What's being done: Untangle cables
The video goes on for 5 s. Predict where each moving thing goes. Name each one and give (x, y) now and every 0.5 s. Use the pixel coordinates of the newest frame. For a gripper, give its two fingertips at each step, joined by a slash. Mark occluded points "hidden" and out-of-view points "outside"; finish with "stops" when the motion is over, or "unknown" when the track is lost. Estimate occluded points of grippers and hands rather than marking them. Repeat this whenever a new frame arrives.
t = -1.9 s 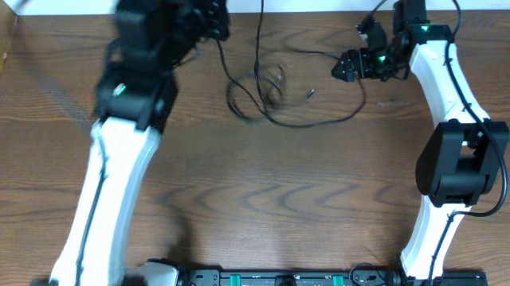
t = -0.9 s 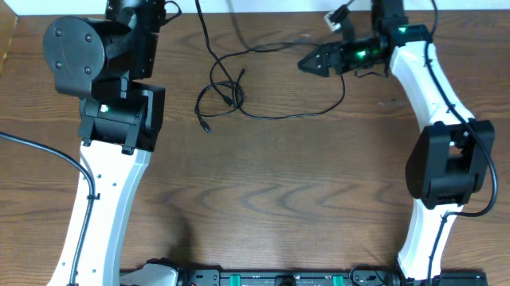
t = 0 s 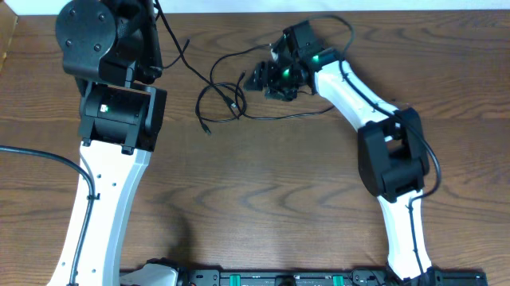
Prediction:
long black cable: (204, 81) (204, 81) (209, 79) (244, 85) (257, 95) (265, 106) (273, 118) (250, 115) (235, 119) (232, 121) (230, 124)
short black USB cable: (279, 83) (279, 83) (282, 82) (296, 68) (299, 65) (298, 67) stops
robot's left gripper: outside outside outside outside (210, 59)/(212, 59) (246, 80)/(248, 79) (235, 70)/(237, 69) (171, 45)/(173, 44) (104, 46)/(106, 45) (92, 66)/(94, 66) (112, 83)/(114, 82)
robot's right gripper: (246, 86)/(263, 94) (230, 106)/(241, 111) (261, 87)/(261, 87) (305, 47)/(305, 47) (302, 56)/(302, 56) (290, 65)/(300, 64) (302, 66)/(315, 65) (301, 79)/(315, 78) (335, 88)/(351, 91) (327, 91)/(342, 95) (325, 97)/(337, 100)

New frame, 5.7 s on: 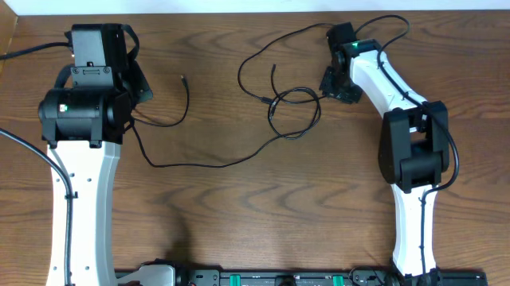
long black cable: (228, 129) (228, 129) (228, 129) (232, 127) (232, 127) (232, 128) (231, 128) (218, 121) (201, 111) (202, 97) (225, 93)
robot's left gripper: (118, 83)/(120, 83) (122, 83)/(123, 82) (122, 83)/(123, 82) (122, 83)/(123, 82) (122, 83)/(123, 82) (122, 83)/(123, 82) (122, 83)/(123, 82) (122, 83)/(123, 82) (122, 83)/(123, 82) (122, 83)/(123, 82) (163, 63)/(165, 63)
robot's right gripper: (331, 95)/(342, 98) (342, 98)/(349, 100) (307, 96)/(319, 94) (309, 104)/(321, 102) (313, 108)/(326, 106) (317, 106)/(330, 104) (317, 112)/(323, 111) (281, 93)/(281, 93) (239, 60)/(239, 60) (252, 29)/(252, 29) (237, 50)/(237, 50)

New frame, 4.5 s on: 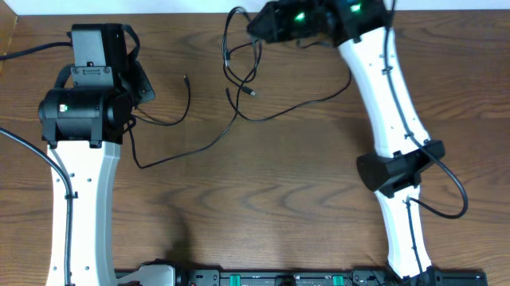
long black cable: (202, 97) (225, 93) (252, 90) (277, 101) (269, 113) (265, 114) (265, 114) (265, 114) (265, 114) (265, 115) (269, 122)
robot's left gripper: (122, 83)/(123, 82) (163, 63)/(165, 63) (256, 69)/(257, 68) (280, 90)/(299, 85) (234, 86)/(254, 78) (218, 89)/(240, 81) (212, 91)/(234, 84) stops
robot's right gripper: (252, 29)/(252, 29) (237, 50)/(237, 50) (301, 45)/(301, 45) (316, 51)/(316, 51) (303, 80)/(307, 80) (289, 118)/(313, 115) (295, 121)/(313, 123) (289, 121)/(310, 124) (298, 99)/(319, 108) (296, 109)/(314, 122) (305, 126)/(312, 130)

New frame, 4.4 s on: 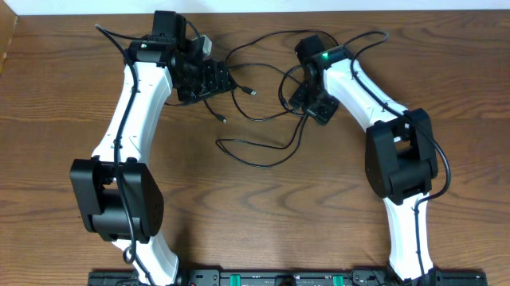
long black cable: (265, 114) (269, 120) (273, 127) (284, 100) (303, 94) (291, 114) (280, 124) (280, 124) (282, 123) (291, 119) (356, 75)
robot's right gripper: (297, 109)/(316, 121) (303, 123)/(314, 130) (310, 122)/(310, 122) (324, 49)/(324, 49) (354, 67)/(354, 67) (330, 97)/(330, 97) (305, 123)/(325, 121) (305, 113)/(325, 110) (313, 119)/(320, 118) (329, 97)/(329, 97) outside

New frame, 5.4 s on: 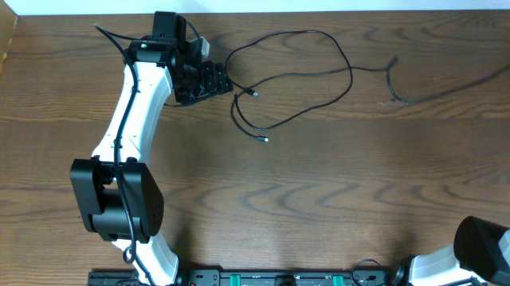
long black cable: (379, 87) (390, 107) (402, 116) (406, 119) (406, 119) (406, 119) (406, 119) (406, 119) (406, 119) (437, 119) (467, 118)
robot's left gripper: (208, 95)/(231, 87) (208, 95)/(231, 87) (208, 95)/(231, 87) (208, 90)/(231, 84) (163, 66)/(190, 57) (144, 73)/(171, 62) stops
robot's right gripper: outside outside outside outside (374, 28)/(407, 28) (274, 65)/(294, 66) (257, 103)/(270, 104) (257, 113)/(270, 113) (264, 116)/(266, 116) (288, 89)/(288, 89) outside

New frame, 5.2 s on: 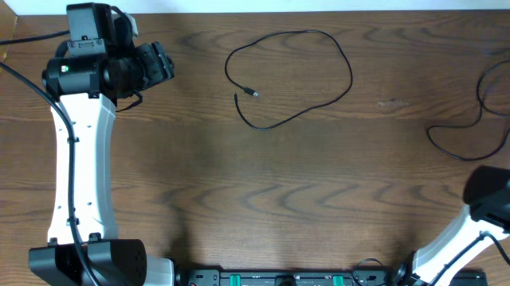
short black USB cable: (288, 79) (288, 79) (288, 79) (288, 79) (288, 79) (288, 79) (288, 79) (287, 79) (284, 80) (363, 77) (441, 74)
robot's right gripper: outside outside outside (462, 27)/(500, 40) (361, 34)/(393, 34) (340, 69)/(359, 72) (341, 82)/(354, 85) (339, 89)/(350, 93) (344, 94)/(344, 94) (364, 64)/(364, 64) outside

